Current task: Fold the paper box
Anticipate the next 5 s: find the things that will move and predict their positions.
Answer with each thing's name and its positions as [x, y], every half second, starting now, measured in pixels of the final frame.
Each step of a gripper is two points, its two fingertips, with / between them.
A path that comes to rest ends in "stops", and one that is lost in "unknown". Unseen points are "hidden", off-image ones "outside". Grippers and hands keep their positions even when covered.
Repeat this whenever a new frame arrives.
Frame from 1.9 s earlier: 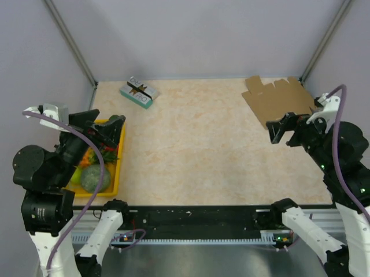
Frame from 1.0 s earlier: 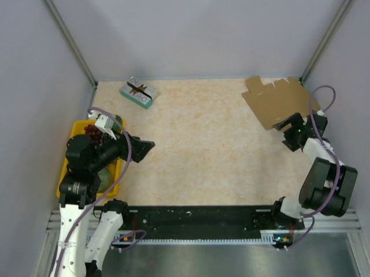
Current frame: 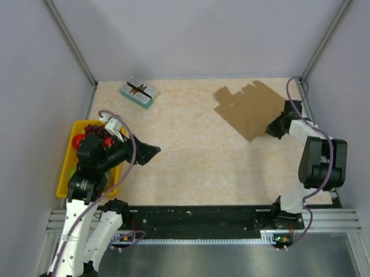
brown cardboard box blank: [251, 110] [215, 136] [209, 140] [208, 142] [209, 142] [210, 139] [202, 110] [201, 143] [203, 149] [200, 149] [207, 154]
robot's left gripper: [149, 145]/[160, 148] [157, 158]/[165, 155] [176, 169]/[183, 164] [185, 175]/[193, 166] [203, 170]/[207, 159] [204, 156]/[205, 156] [185, 130]/[185, 130] [175, 156]/[175, 156] [177, 160]/[177, 160] [163, 140]/[174, 149] [152, 138]/[164, 139]
robot's right gripper: [267, 132]/[267, 132] [243, 156]/[243, 156] [238, 159]/[238, 159] [237, 162]/[237, 162] [237, 161]/[237, 161] [236, 163]/[240, 168] [232, 139]/[244, 136] [222, 111]/[229, 97] [208, 124]/[210, 114] [214, 112]/[214, 112] [234, 127]/[234, 127]

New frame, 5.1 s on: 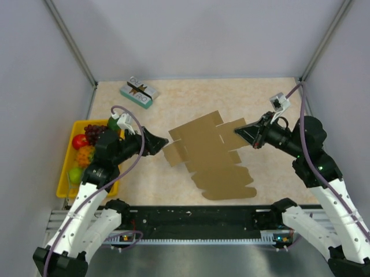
brown cardboard box blank: [210, 156] [210, 153] [206, 153] [201, 146] [190, 149] [194, 154] [196, 159] [203, 174] [204, 169] [202, 167] [201, 170]
robot's left gripper: [156, 140]/[167, 140] [166, 133]/[171, 137] [167, 129]/[168, 131] [165, 126]/[165, 126] [165, 136]/[165, 136] [167, 140]/[167, 140] [167, 137]/[167, 137] [154, 118]/[162, 121] [162, 125]/[167, 124] [170, 125]/[174, 125] [181, 125]/[182, 126]
robot's right gripper: [235, 128]/[235, 128] [242, 127]/[242, 127] [241, 128]/[241, 128] [237, 135]/[252, 128] [211, 118]/[222, 101] [186, 137]/[187, 128] [185, 138]/[185, 138] [206, 144]/[206, 144] [204, 138]/[204, 138] [200, 137]/[200, 137] [198, 140]/[198, 140]

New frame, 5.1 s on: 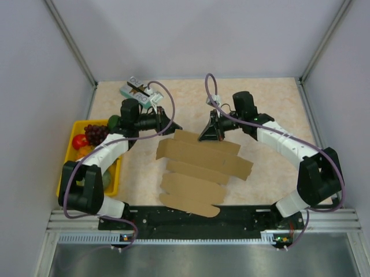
brown cardboard box blank: [201, 170] [202, 169] [202, 168] [201, 168] [199, 167] [198, 166] [198, 166] [200, 167] [203, 165] [205, 161] [206, 160]
robot's left gripper: [181, 127]/[182, 128] [182, 130]/[183, 132] [187, 131]/[188, 132] [188, 132]/[188, 132] [188, 133]/[188, 133] [188, 132]/[188, 132] [188, 133]/[188, 133] [188, 132]/[188, 132] [151, 118]/[159, 121] [153, 145]/[161, 146] [164, 134]/[175, 144]
robot's right gripper: [198, 139]/[198, 139] [199, 136]/[199, 136] [198, 135]/[198, 135] [197, 136]/[197, 135] [192, 135]/[191, 130] [192, 140]/[192, 132] [194, 134]/[196, 125] [190, 136]/[190, 135] [196, 131]/[196, 131] [200, 128]/[200, 128] [200, 126]/[200, 126]

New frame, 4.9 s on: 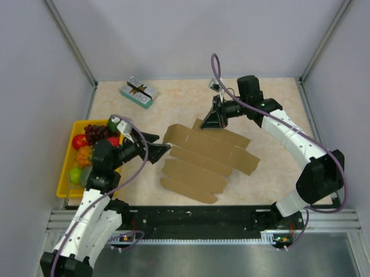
brown cardboard box blank: [206, 160] [205, 159] [203, 159] [206, 154] stops
robot's left gripper: [159, 136]/[170, 145] [171, 131]/[172, 131] [170, 131]/[170, 131] [145, 124]/[150, 125] [170, 141]/[172, 143] [178, 144]/[177, 148] [169, 140]/[170, 145] [168, 140]/[169, 140] [177, 143]/[177, 146] [176, 142]/[175, 145] [177, 146]/[177, 149]
robot's right gripper: [200, 127]/[200, 126] [200, 127]/[200, 126] [202, 131]/[202, 130] [208, 128]/[208, 128] [209, 125]/[209, 125] stops

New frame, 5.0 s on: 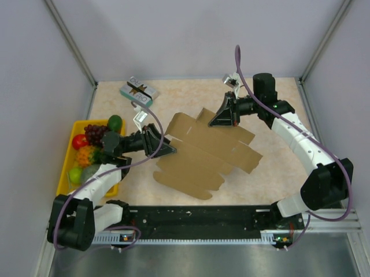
brown cardboard box blank: [205, 154] [206, 151] [206, 151] [206, 151] [206, 150] [205, 151] [204, 153] [204, 155] [206, 160] [206, 163] [204, 164]
robot's left gripper: [177, 145]/[176, 149] [165, 140]/[166, 142] [169, 139]/[170, 140] [175, 143]/[176, 145] [181, 145]/[182, 147] [182, 144]/[182, 144] [178, 141]/[179, 142] [167, 146]/[172, 147] [163, 142]/[169, 142] [179, 131]/[186, 133] [189, 131]/[195, 135]
robot's right gripper: [208, 124]/[208, 124] [208, 124]/[208, 124] [208, 124]/[208, 124] [208, 124]/[208, 124] [208, 124]/[208, 124] [207, 123]/[207, 123] [205, 122]/[205, 122] [207, 126]/[207, 126] [208, 133]/[208, 133] [209, 139]/[209, 139] [209, 138]/[209, 138]

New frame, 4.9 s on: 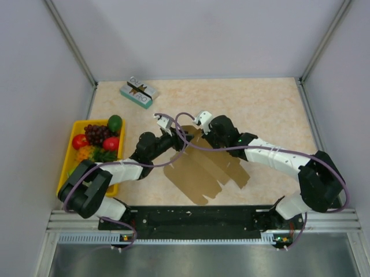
brown cardboard box blank: [204, 164] [204, 163] [201, 162] [202, 164] [201, 165] [199, 168] [199, 169] [199, 170] stops
robot's left gripper: [188, 132]/[194, 135] [192, 133]/[195, 135] [192, 132]/[192, 132] [191, 134]/[191, 134] [172, 139]/[179, 141] [160, 134]/[166, 132] [170, 138]/[173, 137] [171, 143]/[174, 142] [169, 146]/[173, 146] [169, 152]/[172, 152] [171, 146]/[175, 147]
robot's right gripper: [209, 138]/[209, 138] [208, 138]/[208, 137] [207, 139]/[211, 136] [210, 138]/[210, 137] [213, 143]/[213, 143] [200, 145]/[200, 145] [197, 146]/[197, 146] [195, 149]/[195, 149] [195, 151]/[195, 151] stops

